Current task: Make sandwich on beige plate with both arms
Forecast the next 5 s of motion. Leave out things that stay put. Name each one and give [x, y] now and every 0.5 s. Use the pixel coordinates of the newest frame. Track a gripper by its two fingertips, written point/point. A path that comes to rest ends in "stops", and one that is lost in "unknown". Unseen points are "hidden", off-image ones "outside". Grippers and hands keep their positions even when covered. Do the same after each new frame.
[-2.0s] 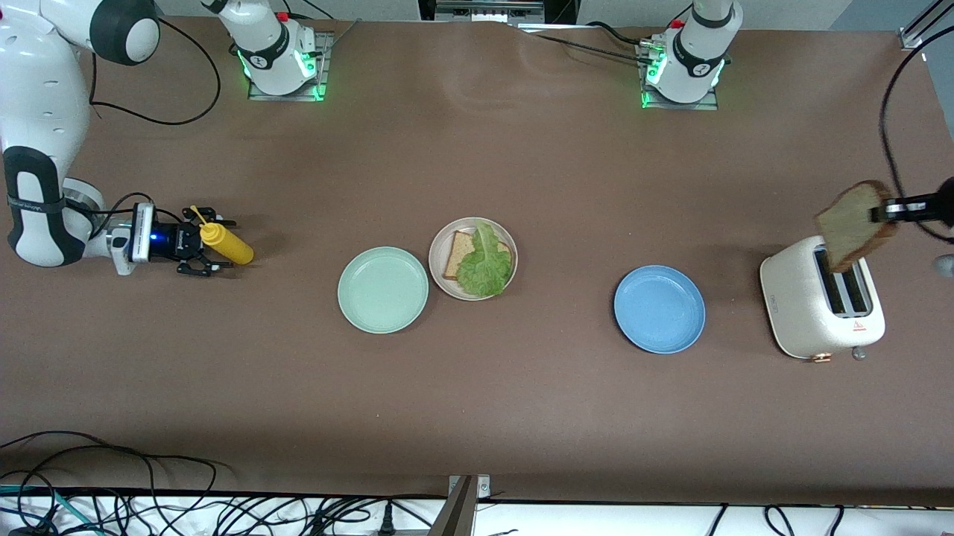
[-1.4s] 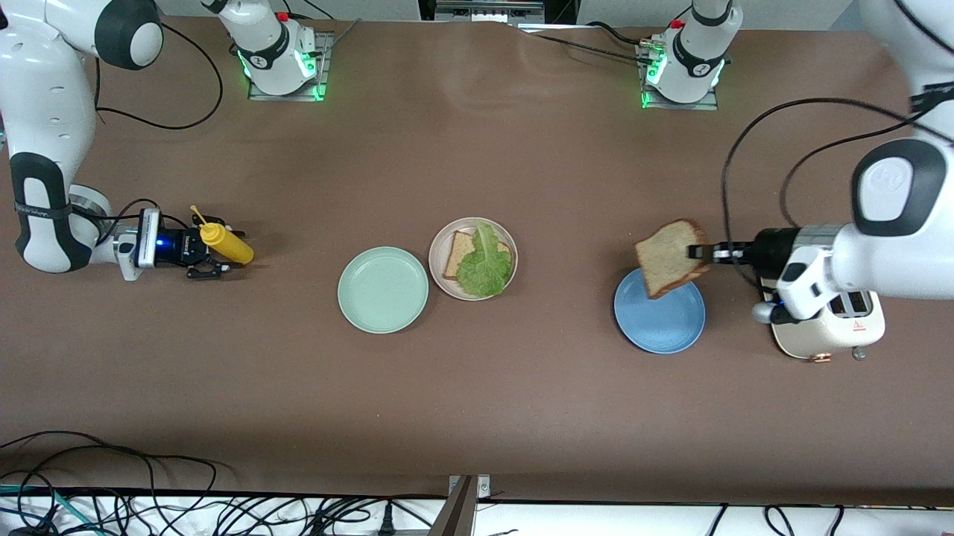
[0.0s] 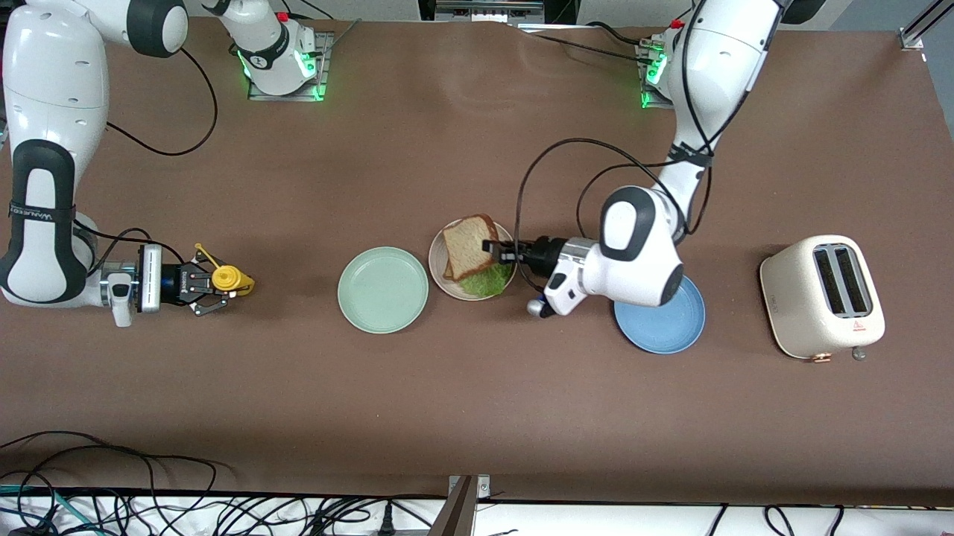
yellow mustard bottle: [231, 278] [261, 285] [290, 291] [348, 280] [401, 267] [415, 260] [422, 264] [416, 264] [364, 263] [303, 261] [207, 249]
toasted bread slice: [471, 247] [577, 251] [684, 254] [754, 239] [801, 225] [796, 227] [789, 228] [776, 228] [717, 226] [609, 236] [497, 231]
robot's left gripper: [483, 243]/[486, 243] [596, 262]/[599, 261] [693, 248]/[698, 248] [787, 229]/[792, 229] [820, 213]/[825, 212] [811, 216]/[816, 215] [806, 217]/[812, 217] [793, 218]/[799, 218] [733, 219]/[738, 219] [622, 232]/[625, 232] [509, 228]/[512, 227]
robot's right gripper: [250, 287]/[250, 279] [255, 289]/[255, 280] [286, 295]/[287, 286] [339, 290]/[341, 281] [384, 272]/[386, 263] [418, 268]/[419, 260] [410, 271]/[410, 263] [408, 271]/[408, 264] [364, 274]/[365, 265] [275, 272]/[275, 262] [213, 261]/[213, 251]

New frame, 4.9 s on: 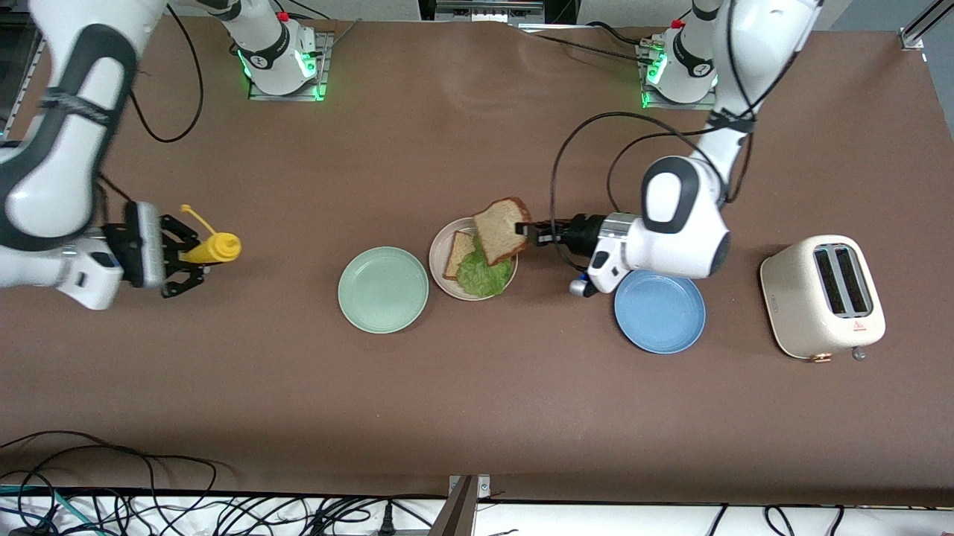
yellow mustard bottle: [212, 250] [178, 243] [193, 245] [206, 234] [217, 232] [227, 235] stops
toasted bread slice: [501, 229] [468, 243] [464, 246] [470, 249] [475, 249] stops
robot's left gripper: [519, 227]/[521, 226] [483, 238]/[486, 237] [478, 241]/[481, 241] [484, 247]/[488, 246] [495, 262]/[513, 258] [560, 291]/[590, 293] [728, 274]/[772, 283] [840, 180]/[903, 185] [861, 133]/[928, 136] [858, 135]/[924, 138] [843, 137]/[908, 142]
robot's right gripper: [221, 262]/[220, 253] [196, 257]/[195, 248] [212, 256]/[212, 248] [230, 243]/[230, 235] [228, 243]/[229, 236] [246, 247]/[247, 240] [251, 247]/[252, 240] [247, 254]/[250, 234] [229, 259]/[236, 223] [193, 252]/[198, 216] [132, 258]/[133, 216]

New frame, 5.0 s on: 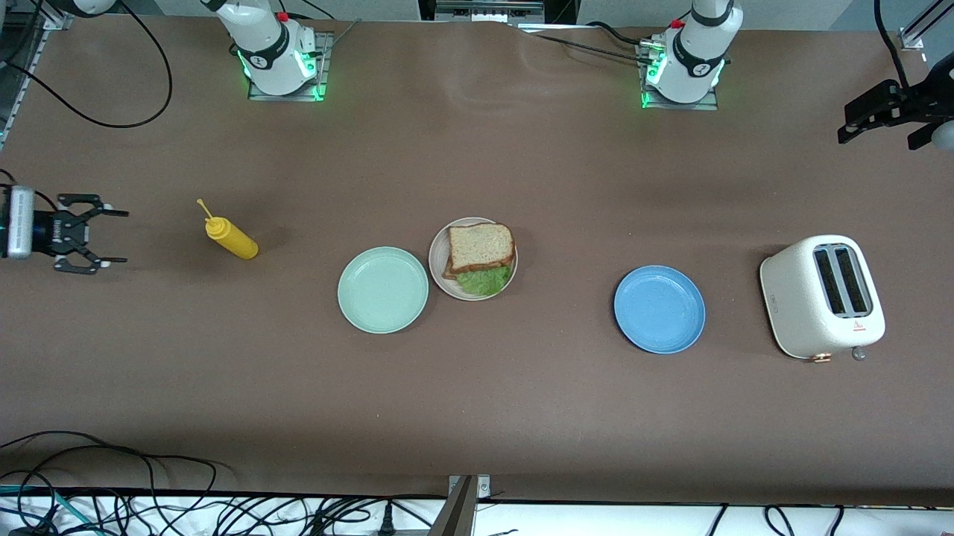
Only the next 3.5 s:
robot's right gripper: [126, 258]/[128, 215] [61, 245]/[76, 198] [20, 208]/[70, 178] [67, 176]/[124, 180] [47, 166]/[104, 177] [53, 172]/[110, 182] [53, 176]/[110, 186] [41, 177]/[100, 188]

